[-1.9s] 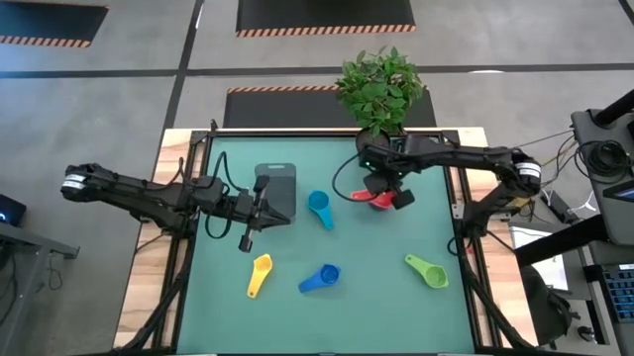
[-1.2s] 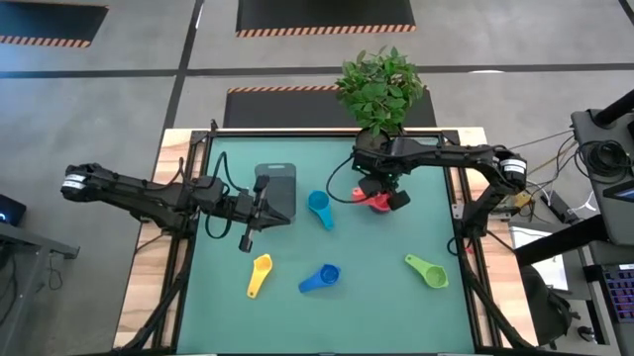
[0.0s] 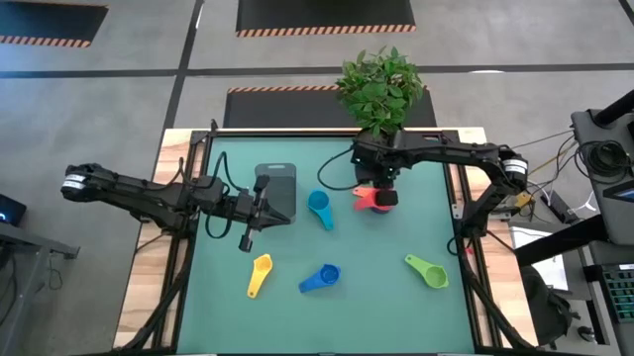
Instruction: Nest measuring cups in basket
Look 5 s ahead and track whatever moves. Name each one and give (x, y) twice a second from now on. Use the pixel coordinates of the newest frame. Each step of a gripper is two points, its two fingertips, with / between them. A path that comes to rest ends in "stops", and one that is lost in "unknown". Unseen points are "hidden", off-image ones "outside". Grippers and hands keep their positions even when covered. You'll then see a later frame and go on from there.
robot's left gripper: (290, 221)/(290, 221) (290, 221)/(290, 221) (290, 221)/(290, 221) (290, 221)/(290, 221) (293, 223)/(293, 223) (321, 230)/(321, 230) (355, 220)/(355, 220) (363, 213)/(363, 213) (364, 208)/(364, 208) (363, 202)/(363, 202) (361, 199)/(361, 199)
robot's right gripper: (376, 183)/(376, 182) (388, 189)/(388, 189) (390, 192)/(390, 192) (390, 195)/(390, 195) (376, 206)/(376, 206) (374, 199)/(374, 199) (374, 192)/(374, 192) (375, 195)/(375, 195) (375, 195)/(375, 195) (378, 190)/(378, 190) (380, 190)/(380, 190)

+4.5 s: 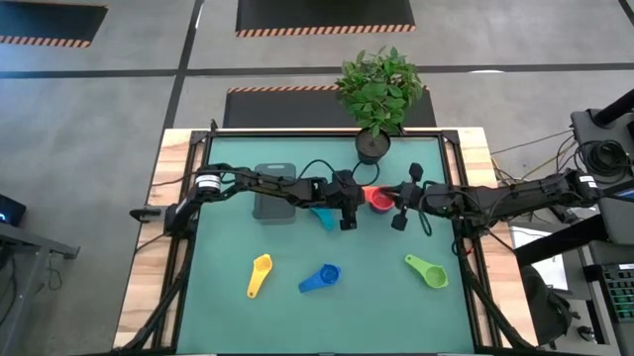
robot's left gripper: (363, 202)/(363, 202) (361, 199)/(361, 199) (352, 216)/(352, 216) (306, 233)/(306, 233) (287, 233)/(287, 233) stops
robot's right gripper: (378, 190)/(378, 190) (380, 190)/(380, 190) (380, 190)/(380, 190) (380, 190)/(380, 190) (368, 207)/(368, 207) (357, 210)/(357, 210) (336, 198)/(336, 198) (331, 194)/(327, 187) (331, 198)/(323, 188) (331, 203)/(324, 196) (329, 209)/(325, 205)

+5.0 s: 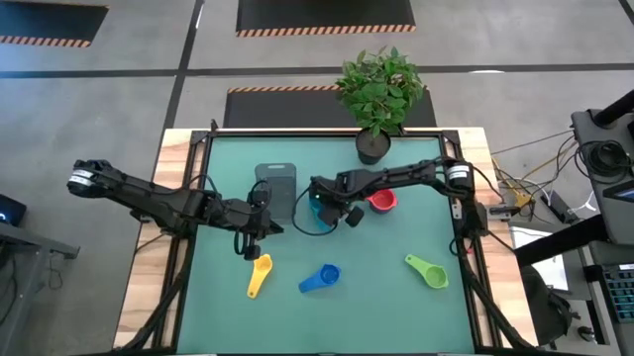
light blue measuring cup: (320, 209) (318, 209) hidden hidden hidden hidden (375, 197) (375, 197) (375, 197) hidden hidden
robot's right gripper: (329, 209)/(325, 205) (326, 209)/(326, 209) (334, 204)/(334, 204) (365, 207)/(365, 207) (374, 199)/(374, 199) (376, 202)/(377, 201) (369, 201)/(374, 196) (366, 197)/(368, 194) (351, 197)/(351, 197) (344, 205)/(344, 205) (345, 206)/(345, 206)

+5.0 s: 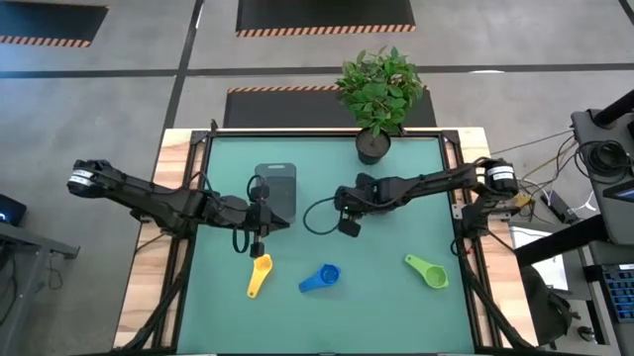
green measuring cup: (428, 272) (428, 272) (428, 272) (428, 272) (428, 272) (428, 272) (427, 272) (416, 271) (387, 241) (367, 197) hidden
robot's right gripper: (345, 206)/(345, 206) (349, 201)/(349, 201) (347, 245)/(347, 245) (351, 267)/(351, 263) (403, 285)/(406, 273) (424, 295)/(427, 283) (427, 286)/(431, 277) (425, 287)/(425, 287) (389, 260)/(389, 260) (368, 206)/(368, 205) (375, 204)/(376, 204)

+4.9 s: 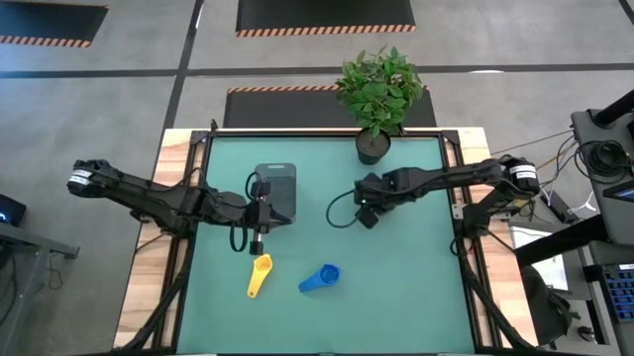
dark blue measuring cup: (320, 278) (320, 278) (320, 278) (320, 278) (320, 278) (320, 278) (328, 260) (338, 239) (349, 217) (361, 204) (374, 192)
robot's right gripper: (375, 203)/(375, 203) (376, 203)/(378, 201) (366, 211)/(368, 206) (340, 252)/(340, 245) (330, 281)/(327, 269) (336, 290)/(332, 281) (334, 284)/(333, 283) (335, 279)/(335, 278) (353, 237)/(353, 237) (376, 209)/(376, 209) (379, 204)/(379, 203)

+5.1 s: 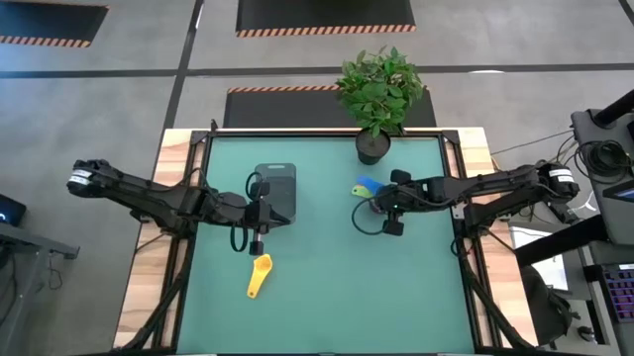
robot's right gripper: (379, 204)/(379, 203) (379, 206)/(380, 201) (375, 204)/(376, 200) (368, 189)/(368, 189) (352, 192)/(352, 192) (347, 192)/(348, 192) (349, 193)/(349, 193) (367, 177)/(367, 177) (372, 171)/(372, 171) (375, 170)/(375, 170) (370, 176)/(370, 176)

